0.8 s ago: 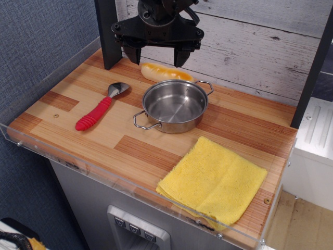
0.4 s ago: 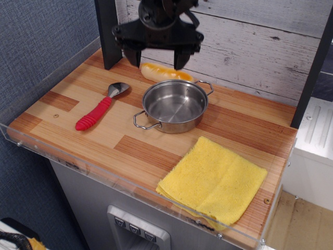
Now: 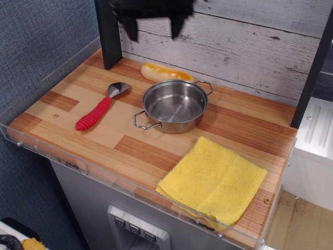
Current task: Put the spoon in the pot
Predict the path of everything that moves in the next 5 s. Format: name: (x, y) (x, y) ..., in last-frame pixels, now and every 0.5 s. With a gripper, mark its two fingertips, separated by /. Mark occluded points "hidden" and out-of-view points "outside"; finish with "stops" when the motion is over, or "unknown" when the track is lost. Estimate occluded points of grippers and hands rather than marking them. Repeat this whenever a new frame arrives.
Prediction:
red-handled spoon: (102, 106) (102, 106) (102, 106) (102, 106) (102, 106) (102, 106) (103, 106) (104, 104) (105, 103) (101, 102) (93, 102)
black robot gripper: (135, 41)/(174, 39) (93, 51)/(134, 44) (60, 73)/(104, 63) (69, 95)/(109, 87) (74, 115)/(111, 108) (51, 124)/(89, 113) (45, 127)/(82, 116) (62, 121)/(99, 116) (80, 114)/(116, 115) (85, 115)/(117, 117) (82, 121)/(107, 120)

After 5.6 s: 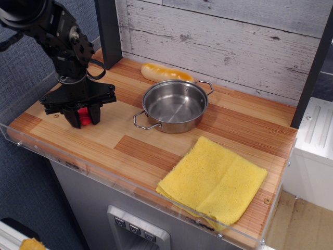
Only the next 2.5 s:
red-handled spoon: (84, 102) (100, 78) (130, 8) (149, 48) (166, 71) (171, 80)
black robot gripper: (78, 128)/(96, 124) (94, 101)/(112, 98) (124, 32)/(143, 29) (141, 72)/(159, 70) (157, 94)/(174, 94) (160, 102)/(178, 103)

